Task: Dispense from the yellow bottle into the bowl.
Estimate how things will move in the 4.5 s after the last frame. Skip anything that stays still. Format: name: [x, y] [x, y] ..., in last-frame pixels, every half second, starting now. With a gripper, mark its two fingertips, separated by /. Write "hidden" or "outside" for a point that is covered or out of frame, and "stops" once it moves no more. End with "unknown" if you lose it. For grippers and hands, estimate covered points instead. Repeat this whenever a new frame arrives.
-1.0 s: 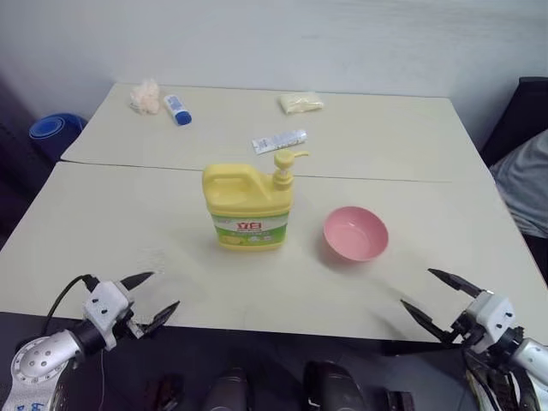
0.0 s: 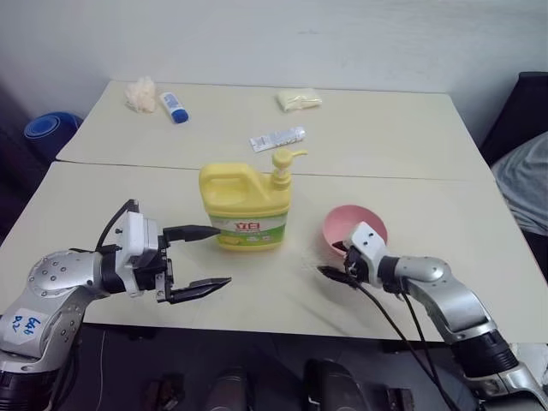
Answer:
pink bowl: [355, 234] [347, 219] [338, 177] [333, 165] [331, 170] [330, 173] [329, 167] [329, 167] [354, 192] [380, 218]
left gripper: [221, 230]/[232, 279] [234, 187]/[243, 226] [278, 122]/[278, 126] [291, 149]/[291, 153] [291, 144]/[291, 148] [287, 140]/[287, 143] [288, 144]/[288, 147] [278, 151]/[278, 155] [237, 166]/[238, 171] [197, 181]/[197, 188]
right gripper: [331, 245]/[316, 267] [333, 232]/[324, 239] [330, 194]/[321, 204] [328, 184]/[319, 196] [326, 189]/[318, 202] [326, 192]/[317, 204] [325, 186]/[316, 199] [323, 187]/[314, 198] [348, 209]/[338, 219] [373, 231]/[362, 239]

